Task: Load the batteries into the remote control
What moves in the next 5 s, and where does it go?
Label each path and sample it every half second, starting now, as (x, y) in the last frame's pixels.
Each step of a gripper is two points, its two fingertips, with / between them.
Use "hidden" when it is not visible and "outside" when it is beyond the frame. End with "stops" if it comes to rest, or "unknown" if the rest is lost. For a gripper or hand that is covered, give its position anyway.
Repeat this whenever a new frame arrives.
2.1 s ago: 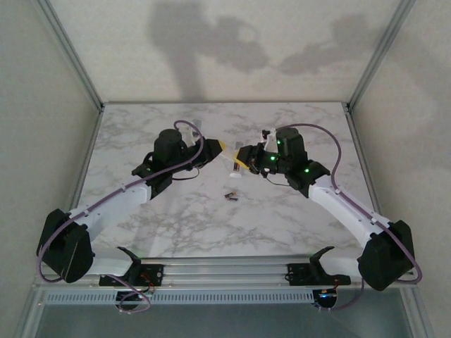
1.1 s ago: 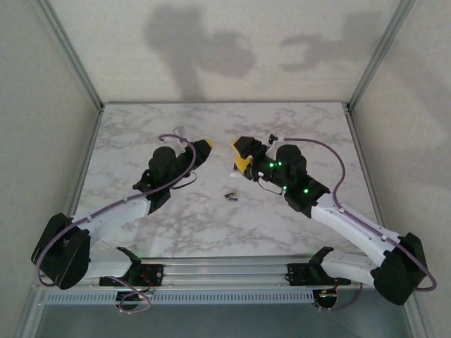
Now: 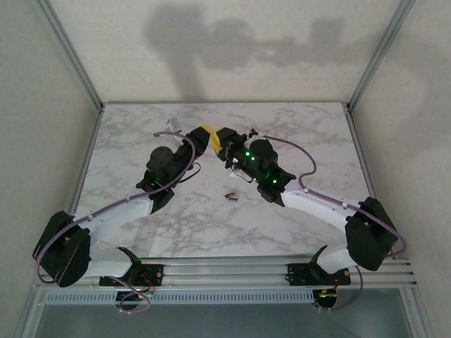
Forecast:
white battery cover: (211, 130) (211, 124) (220, 140) (229, 156) (235, 166) stops
robot's left gripper: (208, 126)/(208, 126) (205, 127)/(209, 122) (178, 125)/(194, 117) (183, 145)/(202, 140) stops
robot's right gripper: (214, 131)/(213, 137) (213, 124)/(213, 125) (228, 137)/(228, 137) (235, 167)/(235, 167) stops

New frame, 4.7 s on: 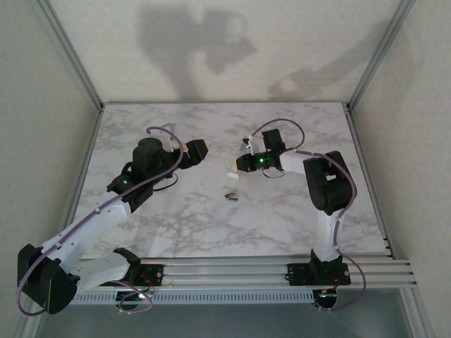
white battery cover: (233, 167) (234, 168) (235, 169) (239, 170) (244, 172) (246, 173) (246, 174) (246, 175) (246, 172) (243, 165) (236, 163)
robot's left gripper: (185, 147)/(204, 142) (185, 147)/(204, 142) (185, 148)/(204, 142) (185, 148)/(205, 143) (185, 148)/(205, 143) (185, 149)/(205, 144) (185, 149)/(205, 144) (185, 149)/(205, 144) (185, 149)/(205, 144) (185, 148)/(204, 144) (174, 152)/(196, 147)
robot's right gripper: (235, 165)/(235, 165) (235, 166)/(235, 166) (235, 168)/(239, 167) (242, 163)/(247, 164) (253, 160)/(261, 165) (246, 167)/(255, 171) (247, 168)/(254, 170) (247, 168)/(254, 171) (248, 168)/(254, 171) (247, 153)/(252, 155) (240, 157)/(245, 159)

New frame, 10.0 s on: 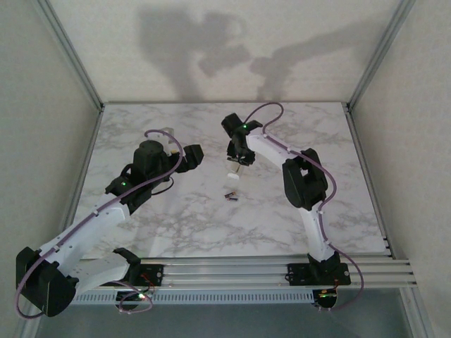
white battery cover: (233, 168) (236, 169) (238, 171) (241, 172) (244, 173) (245, 173) (246, 173) (246, 174) (245, 160) (243, 148) (241, 147)
robot's left gripper: (176, 152)/(198, 147) (176, 152)/(198, 147) (176, 152)/(198, 148) (176, 152)/(198, 148) (176, 152)/(198, 148) (177, 151)/(199, 147) (177, 151)/(199, 147) (177, 151)/(199, 147) (191, 151)/(210, 146) (222, 146)/(231, 144) (231, 145)/(236, 145)
robot's right gripper: (235, 160)/(243, 162) (236, 163)/(242, 165) (235, 162)/(240, 164) (239, 166)/(246, 167) (240, 162)/(249, 164) (247, 166)/(257, 169) (246, 168)/(256, 170) (248, 170)/(255, 172) (247, 155)/(253, 158) (237, 134)/(242, 138) (232, 134)/(237, 139)

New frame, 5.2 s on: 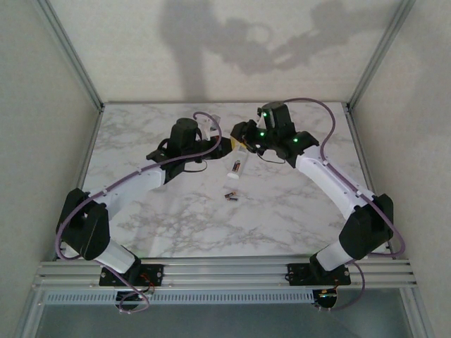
white battery cover: (240, 147) (252, 141) (251, 127) (243, 118) (239, 114) (237, 115) (236, 120) (238, 145) (237, 163) (236, 167) (235, 167)
robot's left gripper: (234, 144)/(234, 144) (227, 135)/(228, 135) (229, 122)/(229, 122) (226, 116)/(226, 116) (226, 115)/(226, 115) (228, 114)/(228, 115) (230, 113)/(233, 116) (173, 102)/(200, 112) (187, 148)/(208, 152) stops
robot's right gripper: (232, 134)/(237, 139) (246, 129)/(256, 139) (246, 112)/(254, 123) (239, 106)/(245, 113) (235, 107)/(239, 112) (236, 108)/(240, 113) (237, 111)/(237, 111) (241, 126)/(242, 126) (238, 157)/(238, 157) (237, 160)/(237, 160) (235, 162)/(236, 162)

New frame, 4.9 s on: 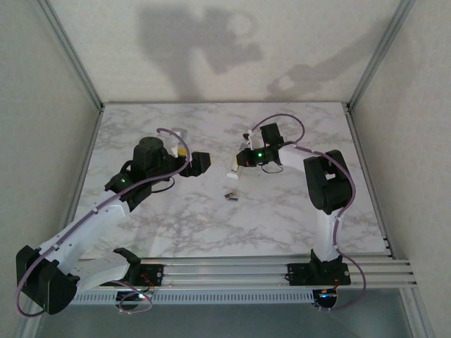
robot's left gripper: (187, 151)/(208, 154) (187, 151)/(208, 155) (187, 152)/(208, 155) (187, 152)/(208, 156) (188, 153)/(209, 156) (188, 153)/(209, 156) (188, 153)/(209, 156) (189, 153)/(209, 156) (189, 153)/(209, 156) (188, 153)/(209, 156) (174, 149)/(198, 151)
robot's right gripper: (236, 162)/(236, 162) (235, 163)/(235, 163) (235, 163)/(235, 163) (235, 162)/(236, 162) (237, 164)/(237, 164) (236, 163)/(236, 163) (235, 164)/(235, 164) (234, 165)/(237, 167) (237, 167)/(244, 169) (247, 164)/(257, 168) (224, 156)/(235, 166)

